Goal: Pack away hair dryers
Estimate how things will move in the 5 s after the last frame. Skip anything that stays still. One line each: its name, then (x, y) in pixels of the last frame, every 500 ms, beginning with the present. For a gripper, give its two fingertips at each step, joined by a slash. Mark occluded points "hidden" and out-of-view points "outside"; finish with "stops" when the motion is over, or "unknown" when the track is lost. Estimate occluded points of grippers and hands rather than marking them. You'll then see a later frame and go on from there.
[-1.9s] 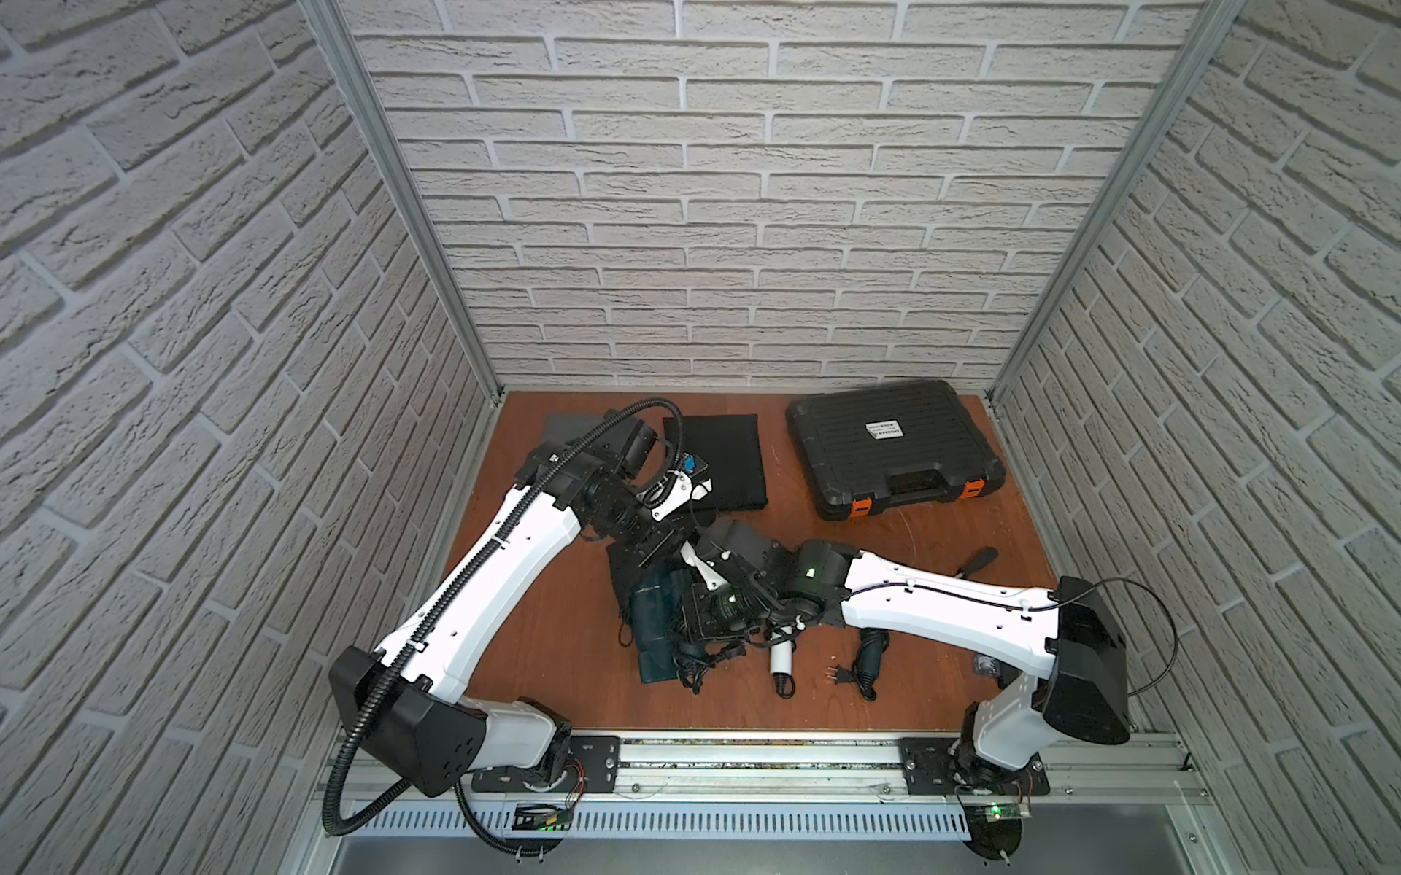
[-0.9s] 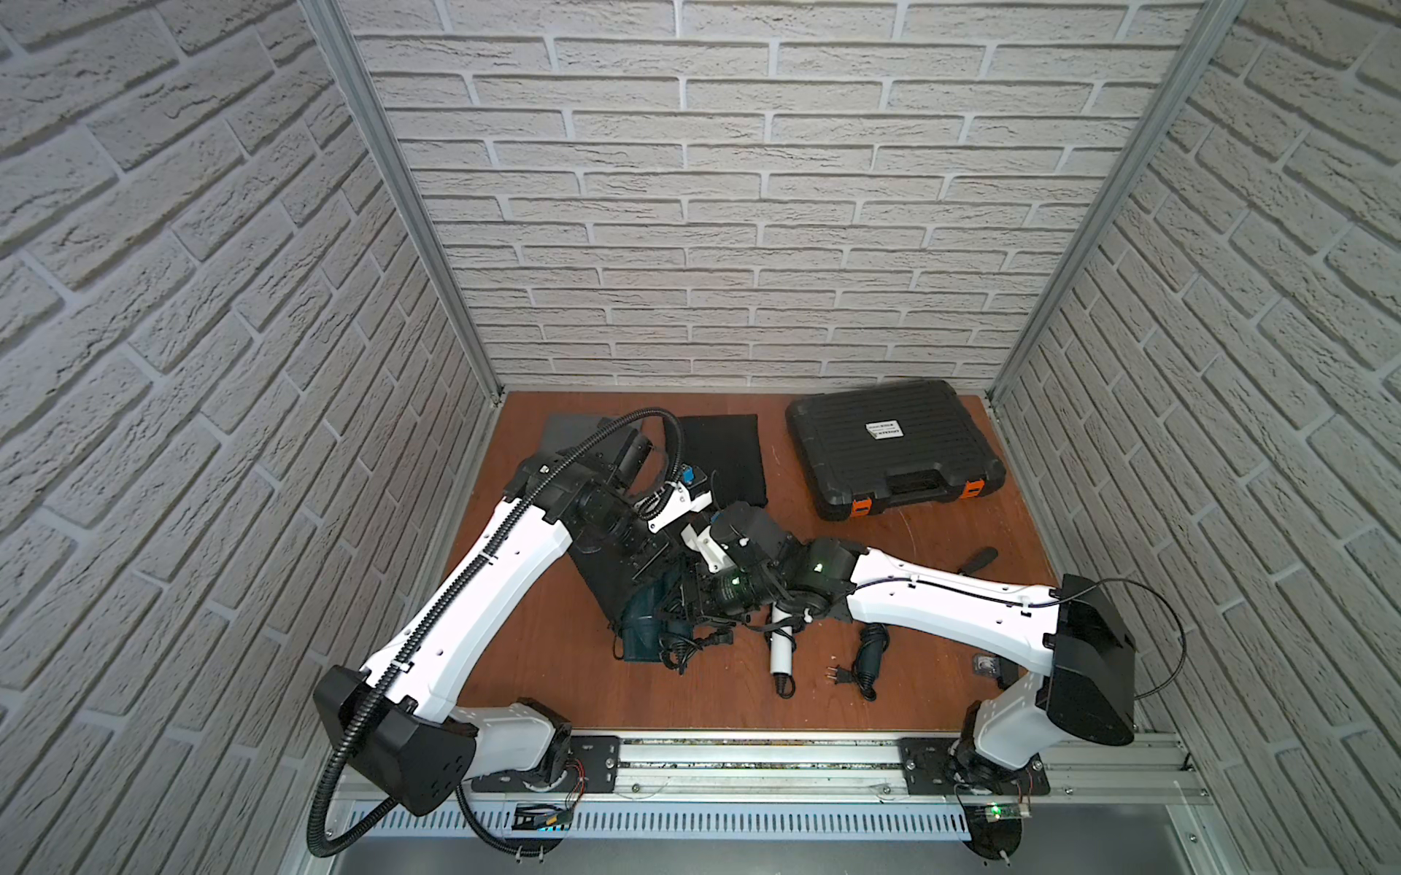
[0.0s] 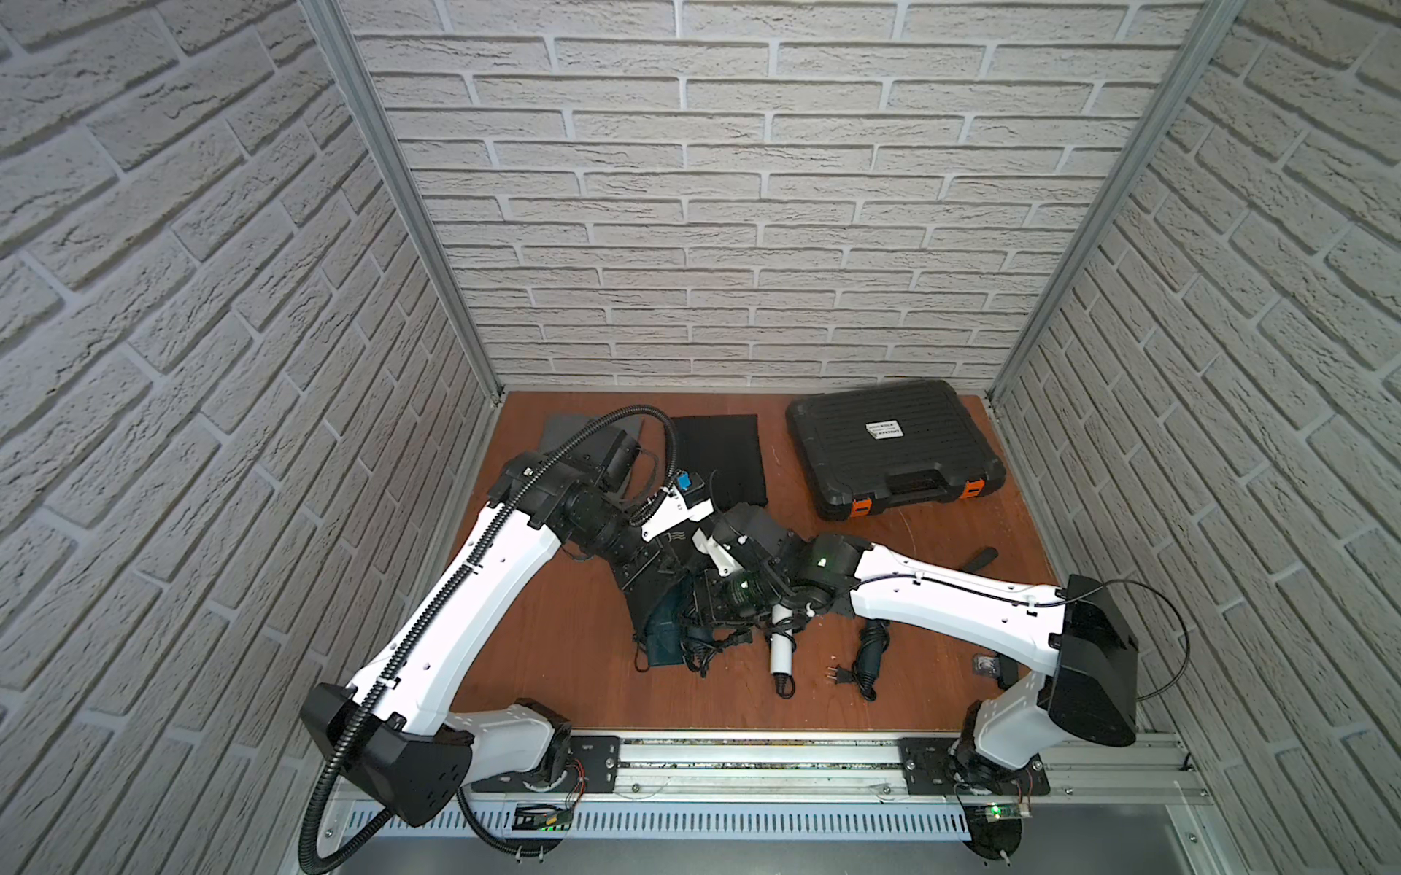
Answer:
dark teal hair dryer: (672, 615) (672, 608) (668, 599) (669, 601) (672, 607) (669, 604) (671, 598) (682, 584) (675, 583) (668, 582) (665, 574)
left gripper: (661, 575)/(668, 567) (659, 580)/(665, 571) (661, 569)/(668, 560) (661, 565)/(667, 556) (658, 559)/(662, 550) (655, 552)/(658, 542) (652, 546)/(654, 535) stops
right gripper: (692, 617)/(685, 593) (690, 604)/(683, 582) (683, 599)/(676, 580) (684, 600)/(678, 580) (690, 601)/(683, 579) (690, 585)/(686, 565) (695, 575)/(693, 556) (715, 583)/(715, 569) (699, 588)/(698, 573) (683, 593)/(681, 576) (678, 587)/(677, 572)

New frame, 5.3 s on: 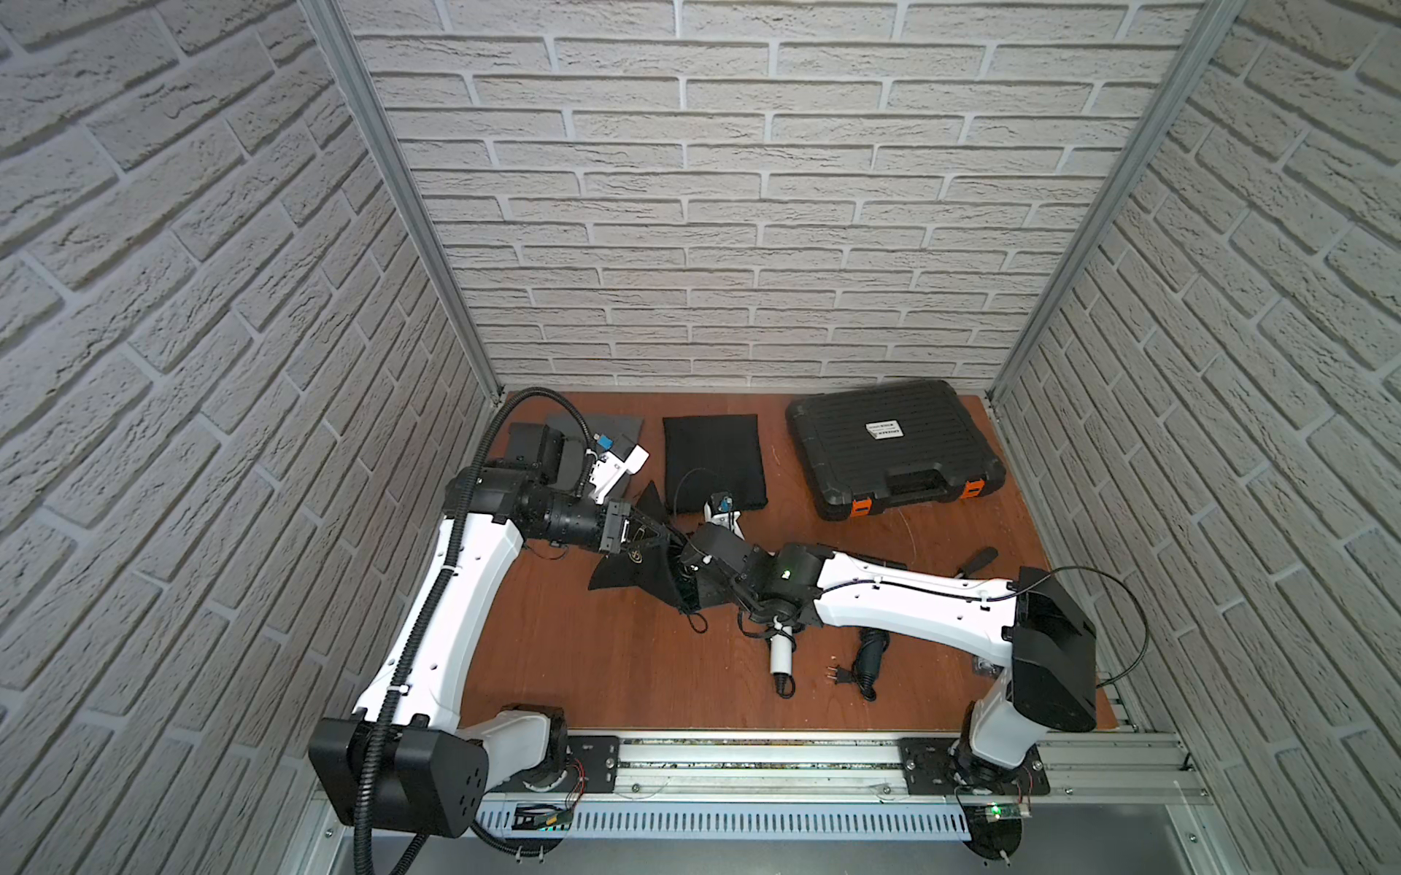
dark teal hair dryer: (665, 567) (681, 567) (669, 563) (658, 556) (658, 546) (648, 541) (632, 549) (624, 556) (629, 557) stops
black drawstring bag: (650, 551) (687, 562) (678, 557) (669, 549) (666, 539) (662, 535) (641, 536) (628, 540) (634, 544) stops
left gripper: (648, 538)/(650, 529) (641, 545)/(644, 529) (633, 535)/(635, 523) (625, 522)/(627, 513) (615, 516)/(616, 507) (606, 511)/(606, 502) (600, 507)/(602, 498) (602, 505)/(604, 497) (612, 505)/(615, 497) (622, 505)/(626, 497) (622, 526)/(627, 518)
right gripper: (681, 577)/(681, 564) (703, 560)/(705, 549) (699, 558)/(701, 547) (697, 553)/(699, 542) (711, 541)/(713, 530) (710, 531)/(712, 520) (682, 548)/(683, 537) (662, 564)/(662, 553) (664, 569)/(664, 558) stops

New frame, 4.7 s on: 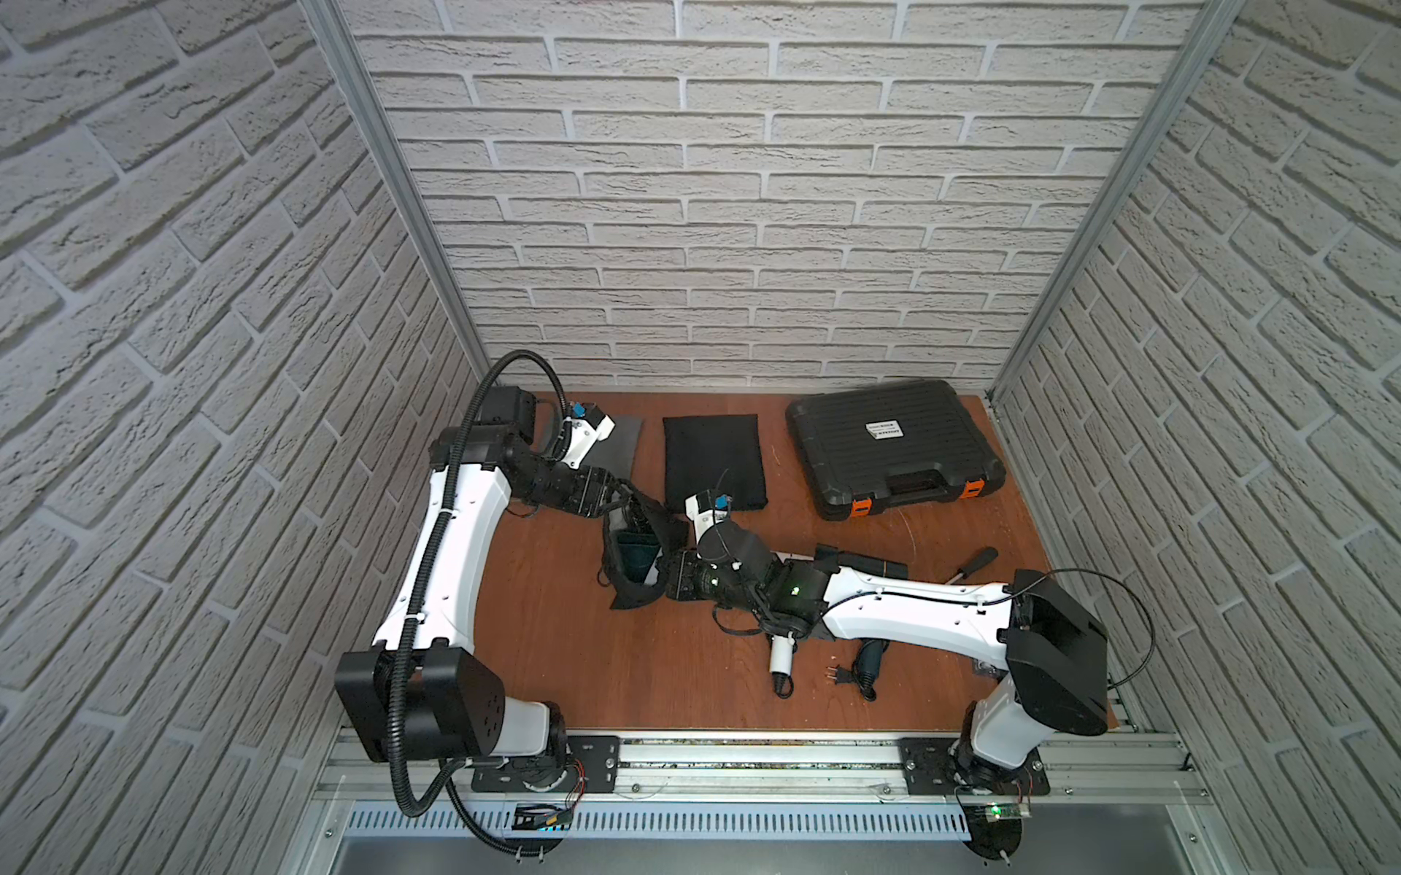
black drawstring bag: (641, 549) (642, 549) (644, 549) (646, 549) (644, 549) (646, 586) (632, 570) (625, 559) (625, 560) (625, 565) (635, 567)
left gripper: (626, 505)/(630, 497) (620, 540)/(625, 532) (613, 575)/(620, 566) (613, 577)/(620, 569) (600, 558)/(606, 549) (602, 518)/(609, 512) (602, 499)/(609, 493) (607, 485)/(613, 479) (618, 486)/(624, 479) (625, 497)/(632, 491) (628, 499)/(635, 492)

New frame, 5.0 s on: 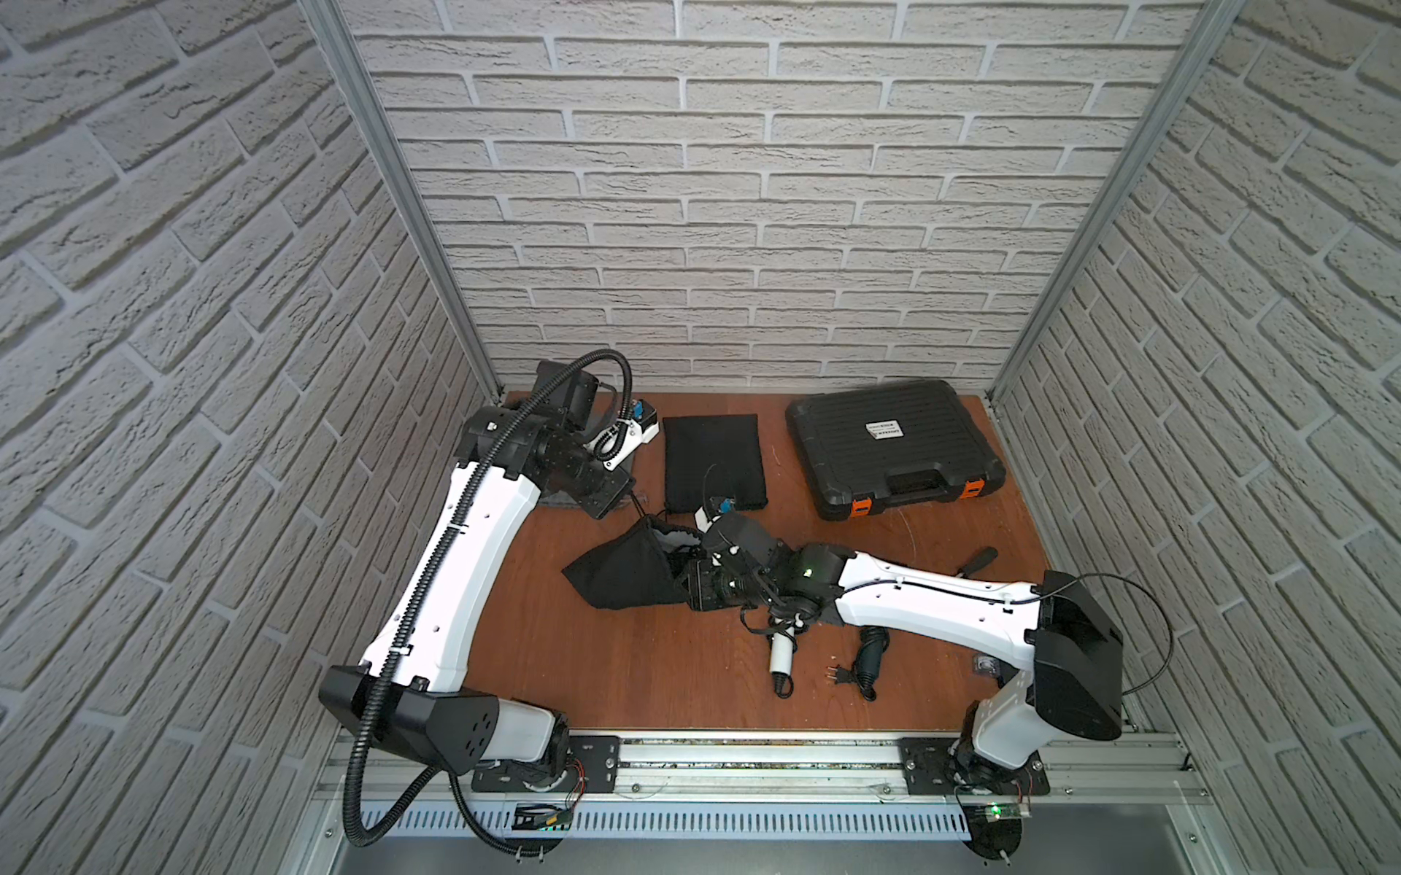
black drawstring bag: (635, 567) (626, 558) (622, 560) (625, 574) (625, 582) stops
left gripper: (628, 499)/(635, 492) (624, 499)/(630, 492) (617, 507)/(624, 501) (613, 520)/(619, 513) (608, 530)/(615, 524) stops
right gripper: (685, 588)/(685, 575) (720, 595)/(720, 582) (729, 560)/(729, 545) (709, 569)/(709, 556) (706, 594)/(704, 581) (693, 621)/(689, 608) (687, 633)/(681, 618) (677, 629)/(670, 614) stops

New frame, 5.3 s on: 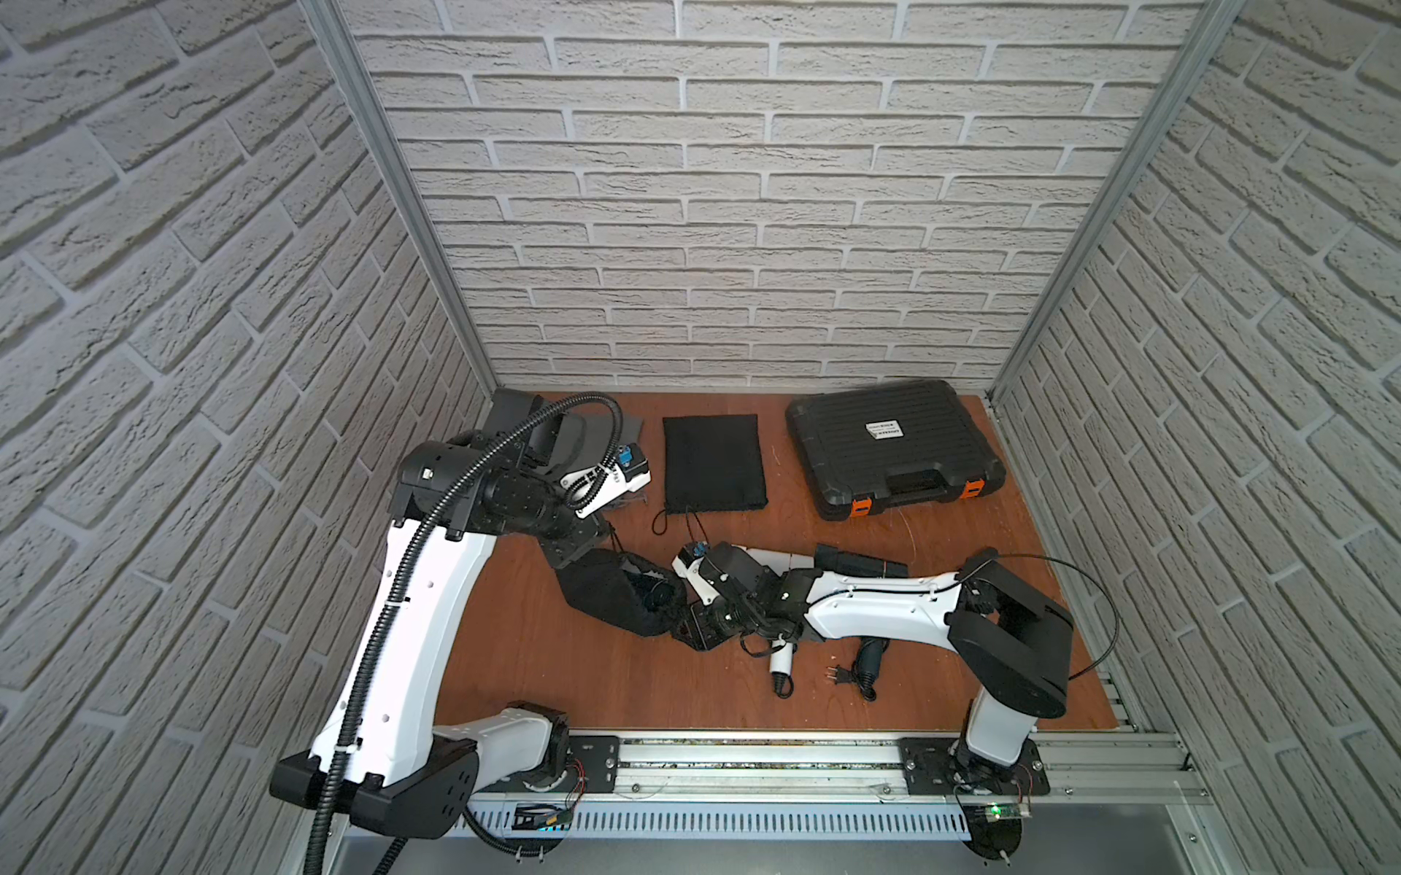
black drawstring bag: (620, 591) (617, 588) (617, 588) (620, 586) (617, 588) (615, 588) (614, 587) (615, 584) (627, 581) (653, 575) (678, 568)
left gripper: (604, 527)/(611, 521) (604, 525)/(611, 518) (604, 525)/(611, 518) (604, 525)/(611, 518) (604, 525)/(611, 518) (604, 525)/(611, 518) (604, 525)/(611, 518) (604, 525)/(611, 518) (600, 523)/(606, 516) (589, 518)/(593, 510) (578, 513)/(580, 504)
right gripper: (676, 637)/(670, 623) (681, 634)/(674, 621) (681, 632)/(674, 619) (690, 630)/(683, 615) (679, 626)/(672, 612) (673, 624)/(666, 611) (675, 624)/(669, 612) (681, 616)/(676, 606) (699, 594)/(695, 586) (726, 560)/(725, 551) (754, 525)/(756, 517)

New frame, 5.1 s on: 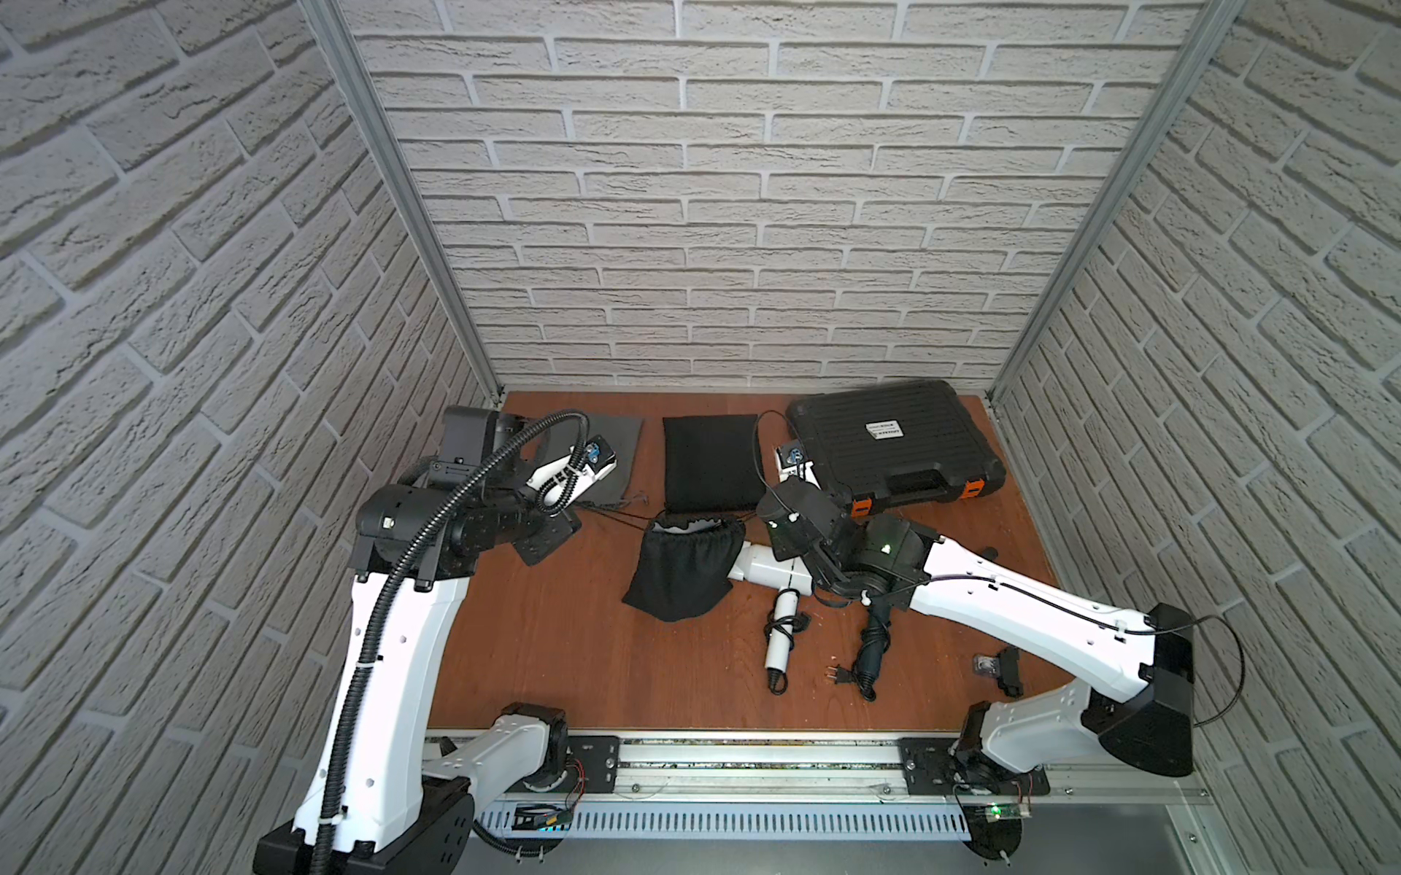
black drawstring bag: (683, 567) (678, 545) (675, 531) (680, 529) (690, 529) (673, 534) (644, 542) (614, 549) (600, 569) stops
left gripper: (576, 512)/(578, 503) (555, 491)/(556, 483) (535, 477)/(535, 469) (522, 475)/(522, 466) (519, 475)/(519, 466) (517, 475)/(517, 466) (510, 475)/(510, 466) (513, 489)/(513, 480) (534, 544)/(536, 535) (528, 567)/(533, 559) (532, 560)/(538, 551)
right gripper: (760, 518)/(762, 510) (769, 502)/(771, 493) (789, 488)/(792, 479) (815, 483)/(819, 474) (827, 488)/(832, 479) (808, 494)/(812, 485) (737, 516)/(737, 506) (673, 537)/(670, 526) (633, 548)/(627, 538) (622, 550)/(615, 542) (631, 559)/(622, 546)

